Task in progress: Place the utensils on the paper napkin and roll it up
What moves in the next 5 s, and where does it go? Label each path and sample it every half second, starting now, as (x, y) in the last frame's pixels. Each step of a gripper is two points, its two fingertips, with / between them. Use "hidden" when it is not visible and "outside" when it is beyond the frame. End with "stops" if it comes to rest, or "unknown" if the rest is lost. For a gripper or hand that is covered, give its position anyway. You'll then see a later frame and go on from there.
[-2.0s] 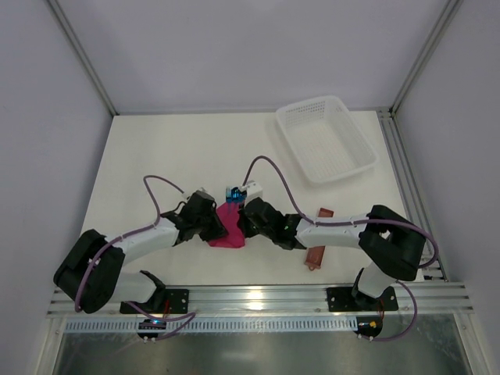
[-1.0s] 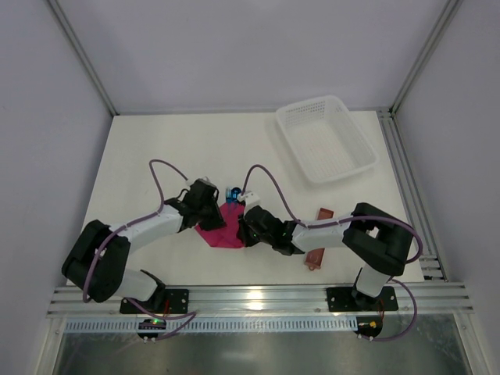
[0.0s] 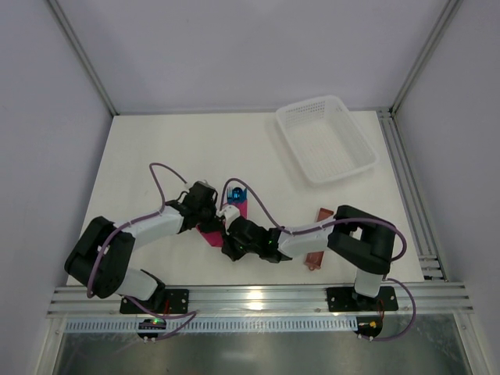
robot's right gripper: (223, 250)/(224, 250) (227, 240)/(227, 240) (226, 244)/(227, 243) (224, 243)/(225, 243) (225, 245)/(225, 244) (220, 247)/(221, 247) (222, 250)/(223, 250) (229, 238)/(230, 238) (227, 235)/(227, 235) (227, 234)/(227, 234) (227, 231)/(227, 231)

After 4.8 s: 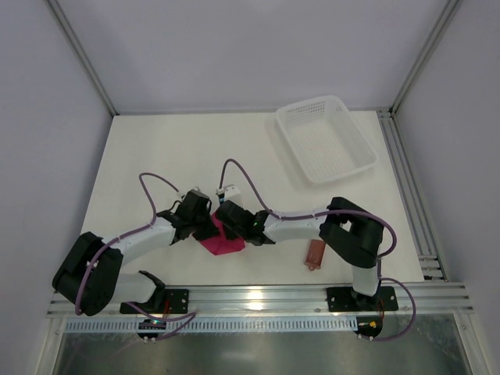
pink paper napkin: (221, 233) (221, 232) (220, 232) (221, 232) (223, 232) (224, 232) (223, 232) (225, 232) (228, 232) (231, 231) (233, 230)
robot's left gripper: (217, 233)/(218, 233) (211, 234)/(214, 232) (189, 236)/(201, 231) (191, 234)/(203, 229) (207, 238)/(215, 234) (210, 238)/(218, 234) (206, 234)/(209, 232) (217, 225)/(217, 225) (223, 224)/(224, 224) (227, 221)/(228, 221) (235, 220)/(236, 219)
robot's right gripper: (227, 229)/(227, 229) (226, 231)/(227, 231) (225, 231)/(225, 231) (224, 231)/(224, 231) (224, 231)/(224, 231) (224, 232)/(224, 232) (223, 233)/(223, 233) (221, 234)/(221, 234) (223, 236)/(224, 236) (231, 238)/(231, 238) (232, 239)/(232, 239)

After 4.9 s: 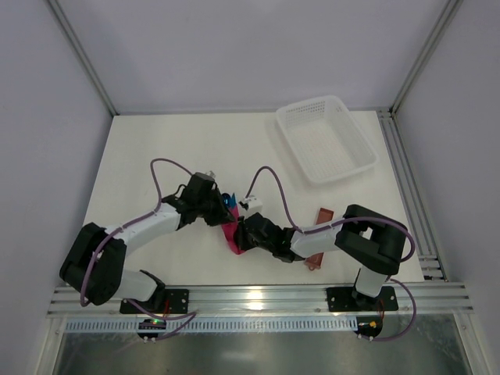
pink paper napkin: (233, 230) (234, 230) (236, 229) (237, 228) (237, 228) (240, 227) (241, 227) (245, 227) (248, 227) (251, 227) (252, 227)
blue metallic spoon: (232, 220) (233, 219) (234, 218) (235, 217) (235, 217) hidden hidden (242, 220) (243, 220) hidden hidden
blue metallic knife: (236, 220) (237, 220) (238, 219) (239, 219) (239, 219) hidden hidden (246, 220) (247, 220) hidden hidden
robot's left gripper: (234, 219)/(234, 219) (239, 222)/(240, 221) (242, 222)/(242, 222) (243, 221)/(243, 221) (243, 221)/(244, 221) (243, 219)/(244, 219) (241, 211)/(246, 209) (231, 209)/(235, 208) (245, 225)/(246, 224) (252, 227)/(253, 227) (254, 225)/(255, 224)
robot's right gripper: (232, 239)/(232, 239) (232, 239)/(232, 239) (243, 243)/(250, 241) (240, 241)/(249, 237) (237, 240)/(246, 236) (250, 239)/(250, 239) (253, 239)/(254, 239) (256, 239)/(256, 239) (257, 239)/(258, 239) (256, 238)/(261, 239) (253, 235)/(267, 234)

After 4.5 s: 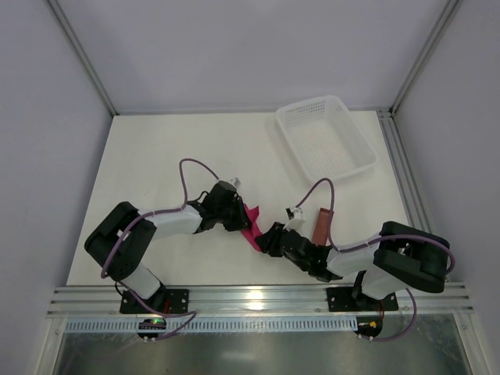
robot's left gripper: (252, 227)/(253, 227) (254, 224)/(255, 224) (255, 225)/(256, 224) (255, 225)/(256, 225) (253, 224)/(256, 223) (251, 230)/(253, 229) (256, 235)/(258, 235) (261, 238)/(263, 238) (257, 239)/(259, 239) stops
robot's right gripper: (256, 238)/(262, 239) (253, 235)/(267, 234) (259, 238)/(264, 238) (259, 242)/(266, 242) (261, 243)/(262, 243) (257, 244)/(258, 244) (259, 245)/(263, 246) (267, 224)/(268, 224) (260, 233)/(261, 233) (267, 240)/(269, 241) (265, 247)/(268, 248)

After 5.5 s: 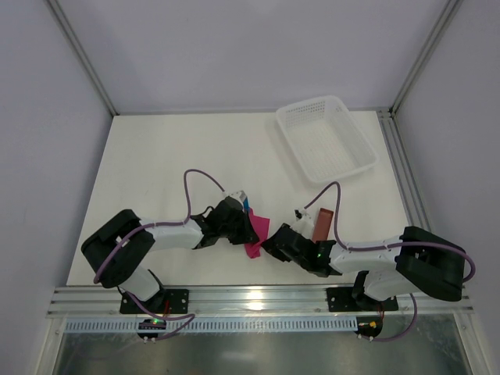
robot's right gripper: (263, 244)/(266, 246) (261, 243)/(264, 245) (261, 244)/(262, 245) (262, 245)/(262, 245) (262, 246)/(264, 247) (259, 245)/(261, 247) (258, 246)/(259, 246) (261, 246)/(261, 246) (262, 248)/(263, 248) (266, 246)/(267, 247) (266, 233)/(267, 233)

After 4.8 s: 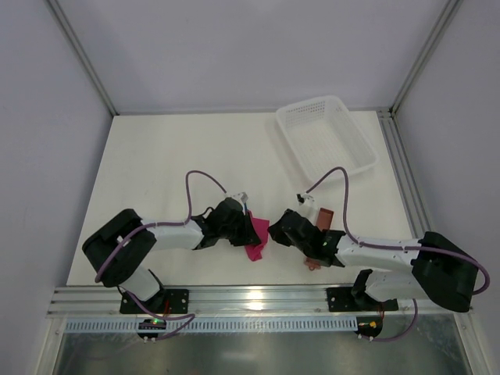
pink paper napkin: (255, 235) (255, 236) (257, 239) (256, 242) (255, 243) (254, 245) stops
blue metallic knife: (250, 227) hidden hidden hidden (251, 233) stops
robot's left gripper: (258, 242)/(260, 242) (257, 244)/(260, 243) (261, 250)/(264, 250) (259, 252)/(262, 252) (256, 253)/(259, 254) (246, 249)/(253, 249) (252, 249)/(256, 250) (257, 257)/(261, 257) stops
robot's right gripper: (269, 229)/(270, 229) (264, 235)/(264, 235) (266, 236)/(266, 236) (254, 218)/(257, 218) (244, 235)/(246, 234) (247, 240)/(248, 240) (247, 241)/(249, 241) (249, 240)/(251, 241) (251, 222)/(259, 222) (252, 228)/(262, 227) (248, 233)/(258, 231)

